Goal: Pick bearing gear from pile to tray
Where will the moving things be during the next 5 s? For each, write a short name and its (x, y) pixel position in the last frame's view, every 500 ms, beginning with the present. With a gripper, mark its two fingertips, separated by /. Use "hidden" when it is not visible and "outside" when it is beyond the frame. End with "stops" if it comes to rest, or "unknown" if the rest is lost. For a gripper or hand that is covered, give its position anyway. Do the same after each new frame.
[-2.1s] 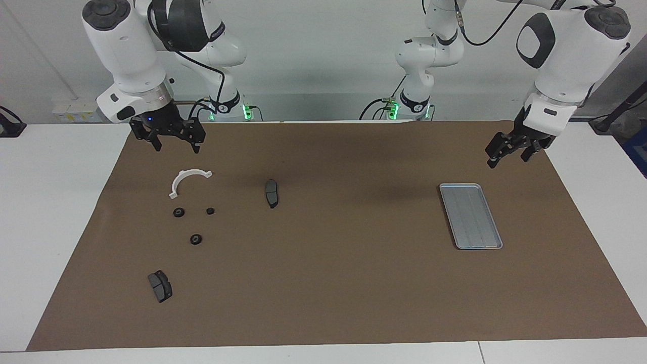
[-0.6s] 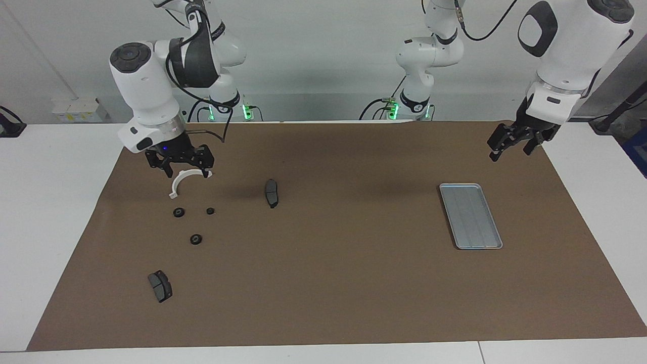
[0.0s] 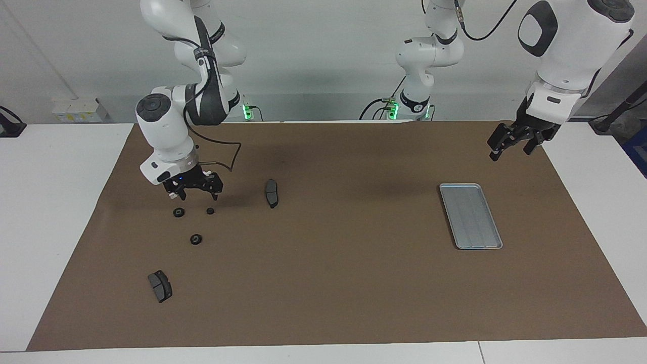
small black bearing gear: (210, 210) (210, 210) (210, 210) (210, 210) (211, 210) (223, 213) (274, 205) (314, 194) (338, 194) stops
robot's left gripper: (496, 158)/(527, 152) (496, 158)/(527, 152) (496, 158)/(527, 152) (495, 157)/(527, 151) (493, 158)/(525, 152) (493, 158)/(524, 152) (490, 159)/(520, 153) (490, 165)/(519, 159) (485, 163)/(514, 157) (482, 162)/(511, 156) (434, 164)/(464, 162)
robot's right gripper: (185, 198)/(215, 198) (189, 211)/(217, 211) (193, 214)/(220, 213) (198, 213)/(222, 213) (209, 215)/(216, 215) (221, 216)/(228, 215) (272, 206)/(279, 206) (312, 197)/(319, 197) (333, 197)/(344, 197) (310, 199)/(337, 200) (254, 210)/(283, 211)

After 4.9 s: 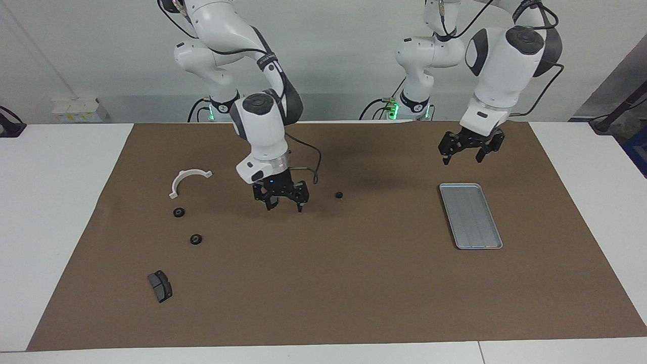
small black bearing gear: (339, 194) (339, 194) (339, 194) (339, 194) (339, 194) (339, 195) (339, 197) (339, 198) (345, 201) (391, 213) (442, 206)
black bearing gear: (179, 212) (179, 212) (179, 212) (179, 212) (179, 212) (179, 214) (193, 215) (232, 211) (265, 207) (302, 199) (324, 195)
robot's left gripper: (447, 163)/(477, 160) (389, 176)/(418, 173) (347, 189)/(375, 186) (328, 201)/(353, 198) (325, 200)/(350, 198) (330, 201)/(345, 200) (334, 202)/(341, 201) (335, 201)/(340, 201) (340, 204)/(344, 204) (388, 216)/(392, 214) (444, 205)/(449, 204)
robot's right gripper: (269, 209)/(298, 211) (205, 209)/(235, 209) (166, 209)/(196, 206) (162, 215)/(191, 211) (170, 217)/(193, 214) (176, 217)/(186, 216) (179, 218)/(190, 217) (230, 215)/(240, 215) (259, 211)/(269, 211) (299, 203)/(309, 204) (325, 198)/(334, 198)

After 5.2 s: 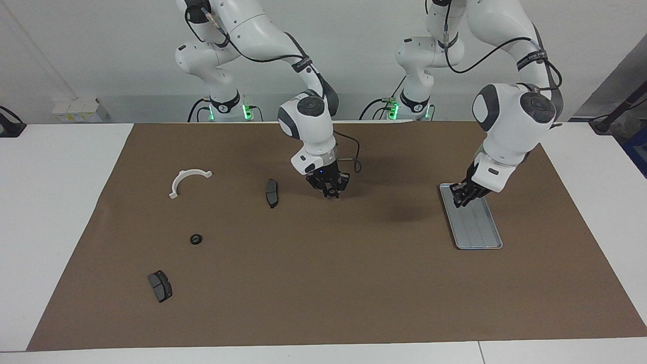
small black bearing gear: (460, 203) (476, 204) (470, 200) (461, 199) stops
black bearing gear: (196, 239) (196, 239) (196, 239) (196, 239) (196, 239) (196, 239) (195, 241) (191, 239) (192, 226) (195, 213) (216, 207)
robot's left gripper: (458, 206)/(463, 205) (476, 207)/(480, 206) (470, 203)/(475, 203) (462, 202)/(466, 202) (457, 203)/(468, 202) (444, 207)/(454, 206) (404, 208)/(416, 207) (356, 209)/(381, 207) (330, 205)/(356, 205) (314, 196)/(340, 199) (315, 196)/(336, 199)
robot's right gripper: (327, 197)/(337, 197) (313, 198)/(339, 200) (254, 216)/(283, 216) (200, 227)/(230, 227) (178, 234)/(207, 234) (182, 242)/(206, 242) (190, 243)/(200, 243) (187, 243)/(197, 243) (178, 223)/(190, 223) (184, 213)/(196, 213) (210, 210)/(221, 210)

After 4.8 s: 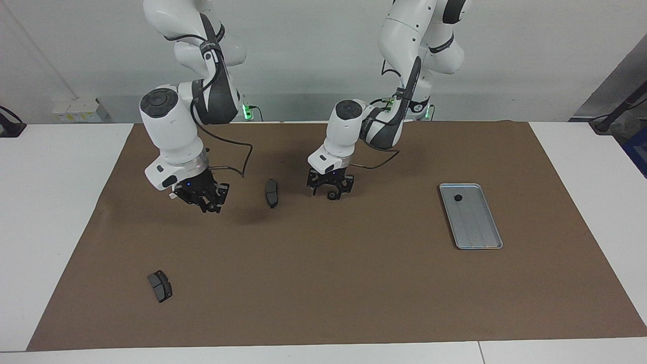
black bearing gear: (332, 195) (332, 195) (332, 195) (350, 207) (388, 218) (439, 219) (473, 207) (472, 199) stops
black bearing gear: (211, 208) (226, 205) (242, 201) (274, 196) (307, 191) (333, 190) (341, 187) stops
robot's left gripper: (313, 195)/(337, 199) (319, 197)/(335, 200) (324, 198)/(334, 200) (334, 207)/(344, 208) (381, 223)/(392, 224) (436, 222)/(447, 222) (471, 211)/(481, 211) (469, 203)/(479, 202) (474, 200)/(484, 200) (472, 201)/(489, 201) (455, 212)/(471, 211)
robot's right gripper: (205, 211)/(217, 211) (221, 208)/(233, 207) (237, 204)/(249, 204) (266, 199)/(277, 199) (306, 192)/(316, 193) (329, 193)/(339, 194) (326, 191)/(348, 194) (286, 198)/(314, 201) (216, 193)/(248, 196) (164, 174)/(200, 177) (148, 154)/(186, 155)

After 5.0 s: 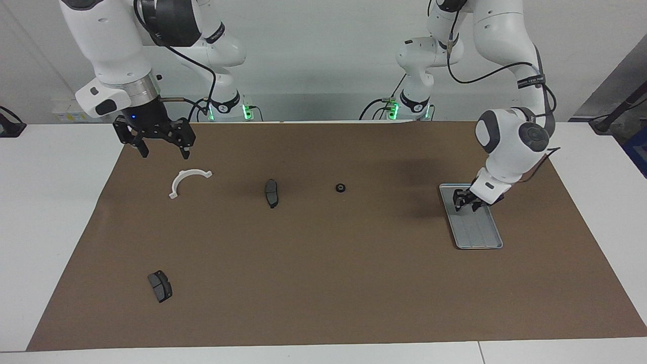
black bearing gear: (341, 187) (341, 187) (341, 187) (341, 187) (341, 187) (341, 187) (349, 193) (388, 209) (439, 209) (468, 208) (464, 212)
robot's left gripper: (459, 210)/(474, 210) (412, 219)/(428, 217) (348, 211)/(368, 208) (328, 196)/(350, 195) (333, 196)/(348, 195) (334, 192)/(344, 192) (338, 193)/(347, 193) (384, 214)/(394, 212) (436, 214)/(446, 213) (465, 211)/(475, 210) (464, 212)/(473, 211)

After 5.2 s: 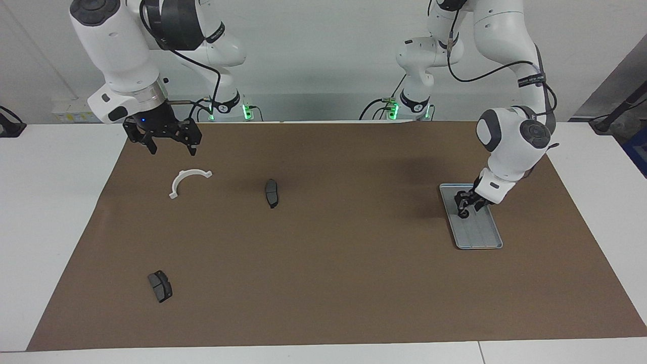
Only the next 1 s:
robot's left gripper: (461, 212)/(476, 210) (465, 211)/(482, 209) (476, 186)/(495, 185)

